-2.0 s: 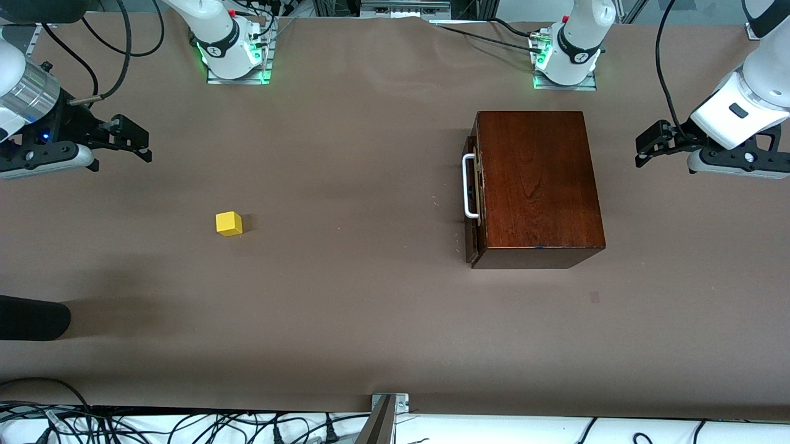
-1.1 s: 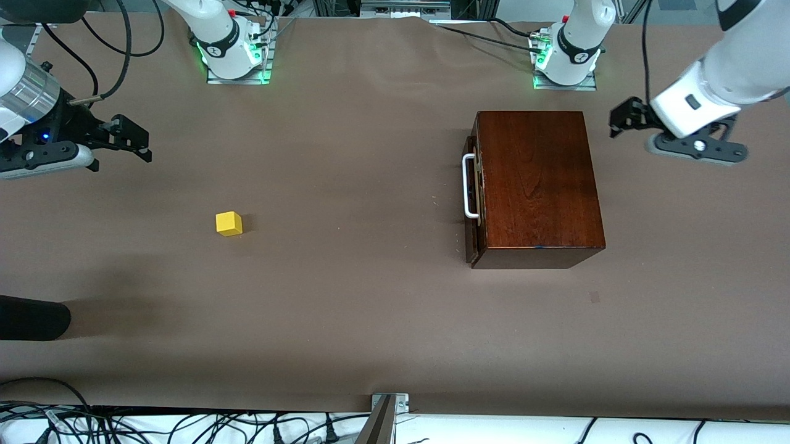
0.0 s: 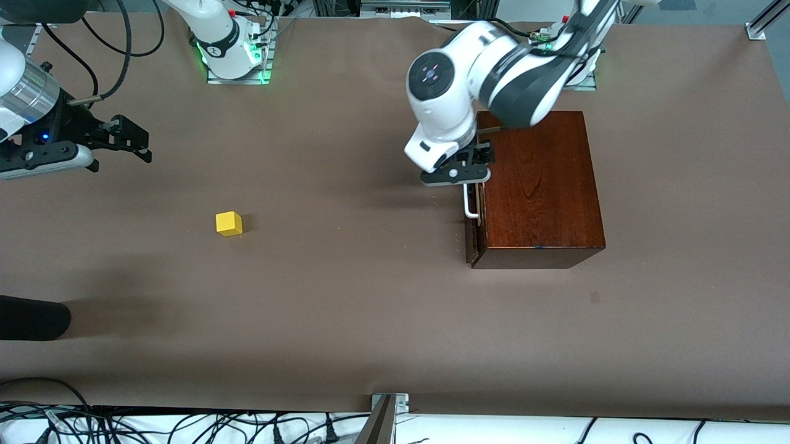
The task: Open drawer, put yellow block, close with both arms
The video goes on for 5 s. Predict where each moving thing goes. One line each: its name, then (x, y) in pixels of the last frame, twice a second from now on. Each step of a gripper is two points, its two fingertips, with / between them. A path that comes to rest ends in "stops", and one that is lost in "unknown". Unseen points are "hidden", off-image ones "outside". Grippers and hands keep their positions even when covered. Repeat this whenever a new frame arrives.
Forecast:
wooden drawer with white handle: (526, 189) (526, 189) (526, 189) (526, 189) (500, 189) (486, 189) stops
robot's left gripper: (442, 167)/(481, 163) (441, 178)/(476, 175) (439, 185)/(473, 182) (432, 191)/(466, 188) (403, 191)/(438, 189) (390, 189)/(425, 188) (377, 189)/(414, 188) (463, 186)/(508, 184) (568, 180)/(617, 184) (643, 163)/(693, 167) (633, 163)/(680, 167)
robot's right gripper: (99, 167)/(148, 159) (99, 168)/(148, 159) (99, 168)/(148, 159) (99, 168)/(148, 159) (99, 168)/(148, 159) (99, 168)/(148, 159) (119, 198)/(165, 190) (173, 224)/(210, 217) (203, 226)/(236, 219) (210, 225)/(240, 219) (220, 229)/(239, 224)

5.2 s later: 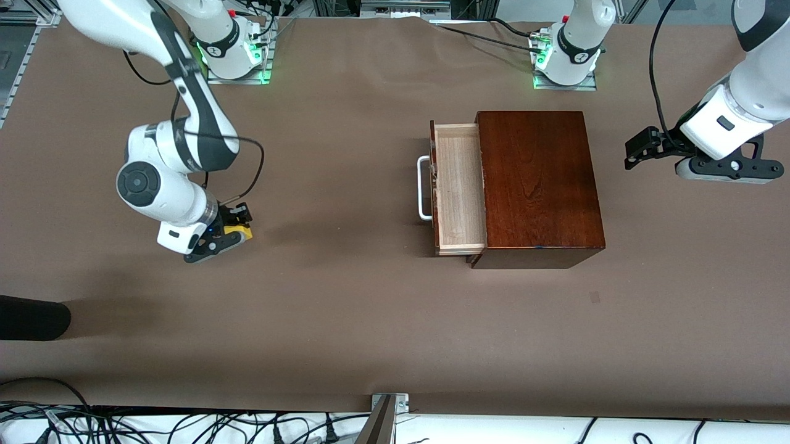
yellow block: (238, 229) (327, 206) (432, 158) (453, 155) (451, 162) stops
robot's left gripper: (630, 163)/(678, 166) (629, 162)/(677, 166) (629, 162)/(677, 166) (628, 162)/(676, 166) (627, 162)/(675, 166) (627, 160)/(675, 165) (626, 159)/(674, 164) (601, 144)/(648, 155) (504, 124)/(536, 153) (418, 126)/(438, 162) (390, 132)/(398, 169)
robot's right gripper: (226, 233)/(245, 225) (313, 209)/(329, 193) (424, 168)/(431, 149) (454, 164)/(454, 148) (449, 172)/(447, 156) (450, 176)/(447, 153) (419, 180)/(426, 146) (282, 203)/(313, 165) (179, 189)/(223, 155) (104, 163)/(150, 142) (101, 160)/(147, 145)

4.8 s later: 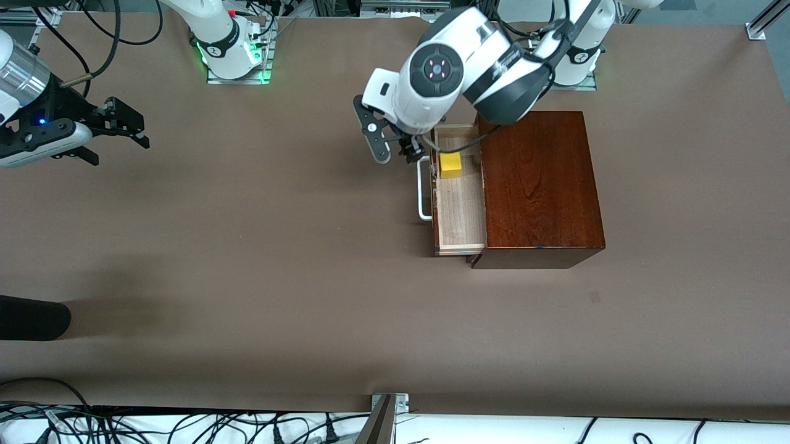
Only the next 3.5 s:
wooden drawer with white handle: (481, 189) (489, 189) (496, 189) (510, 189) (525, 189) stops
robot's left gripper: (392, 114)/(408, 151) (396, 156)/(397, 190) (429, 163)/(428, 197) (458, 166)/(459, 200) (460, 168)/(462, 204) (534, 173)/(552, 214) (610, 178)/(650, 212) (624, 166)/(674, 176)

